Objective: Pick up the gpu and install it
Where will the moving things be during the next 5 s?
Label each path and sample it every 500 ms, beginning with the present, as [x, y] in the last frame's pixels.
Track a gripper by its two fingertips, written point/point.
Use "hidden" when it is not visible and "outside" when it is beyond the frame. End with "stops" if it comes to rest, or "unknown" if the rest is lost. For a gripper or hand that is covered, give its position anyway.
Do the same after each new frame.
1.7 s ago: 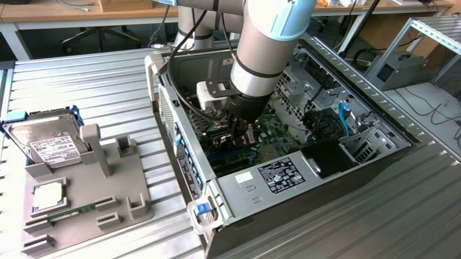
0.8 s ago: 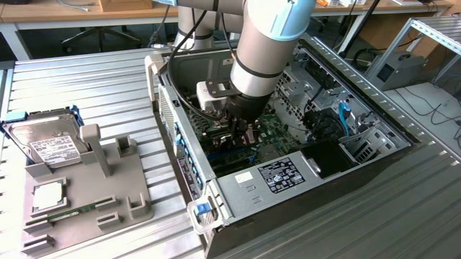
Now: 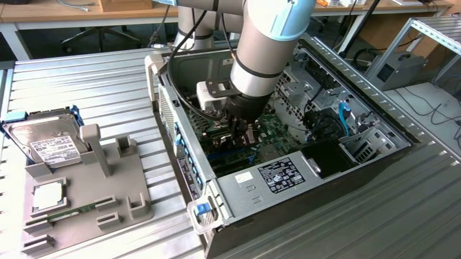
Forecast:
gripper: [229, 138]/[231, 145] [229, 138]/[231, 145] [228, 137]/[232, 146] [229, 135]/[232, 145] [229, 133]/[233, 142] [231, 129]/[234, 139] stops

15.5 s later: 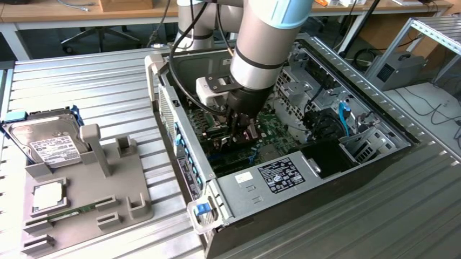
gripper: [229, 136]/[232, 142] [229, 136]/[232, 142] [229, 136]/[232, 142] [227, 133]/[233, 145] [226, 129]/[235, 147] stops

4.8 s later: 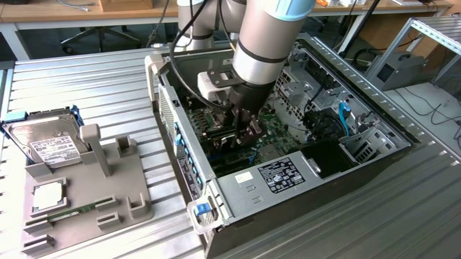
gripper: [228, 125]/[237, 143] [227, 127]/[236, 145] [227, 128]/[236, 145] [227, 128]/[236, 145] [230, 133]/[233, 141] stops

